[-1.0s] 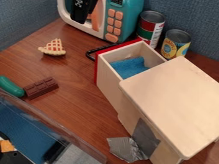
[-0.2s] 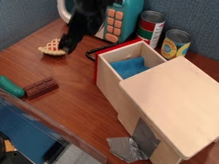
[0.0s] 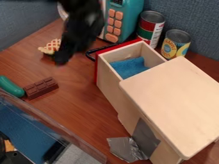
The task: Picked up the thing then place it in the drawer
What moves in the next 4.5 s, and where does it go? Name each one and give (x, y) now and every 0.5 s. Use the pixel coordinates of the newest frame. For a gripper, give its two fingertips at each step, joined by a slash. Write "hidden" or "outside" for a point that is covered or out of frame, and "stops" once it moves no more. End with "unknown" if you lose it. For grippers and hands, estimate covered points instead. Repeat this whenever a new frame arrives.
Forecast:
toy lattice pie slice: (53, 48) (53, 48) hidden hidden (54, 48) (57, 44) (67, 30) (88, 22) (108, 34) (127, 47)
black robot gripper: (59, 64)/(73, 49) (46, 78)/(61, 61) (44, 75)/(58, 57) (46, 70)/(59, 51) (48, 67)/(60, 48) (51, 64)/(61, 46) (61, 49)/(70, 34) (79, 42)/(89, 27) (100, 55)/(109, 39) (120, 67)/(130, 51)

